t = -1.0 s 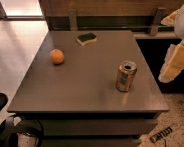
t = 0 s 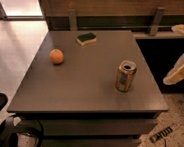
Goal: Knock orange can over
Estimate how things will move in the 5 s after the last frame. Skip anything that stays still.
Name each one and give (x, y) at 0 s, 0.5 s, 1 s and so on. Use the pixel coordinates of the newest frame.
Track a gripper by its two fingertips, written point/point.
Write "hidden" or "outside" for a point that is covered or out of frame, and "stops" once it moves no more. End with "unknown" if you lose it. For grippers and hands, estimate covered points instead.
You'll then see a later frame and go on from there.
robot gripper: (165, 82)/(173, 29) (160, 81)/(171, 30) (156, 80)/(168, 34) (155, 80)/(168, 33) (149, 84)/(164, 41) (142, 89)/(159, 52) (137, 92)/(153, 57) (132, 95)/(147, 61) (127, 97)/(140, 61) (124, 91)/(134, 64) (122, 82)/(129, 69)

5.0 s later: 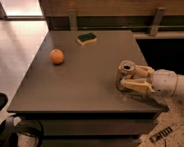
orange can: (125, 76) (125, 75) (125, 74) (124, 70) (122, 69) (122, 72) (123, 76) (126, 78) (126, 79) (126, 78) (125, 77)
robot gripper: (122, 82)/(129, 69) (122, 82)/(128, 69) (121, 81)/(127, 68) (121, 77)/(126, 64) (120, 76)/(123, 62) (119, 80)/(121, 66) (120, 84)/(122, 69) (121, 86)/(123, 71) (121, 87)/(123, 72) (121, 86)/(123, 71) (120, 85)/(122, 70)

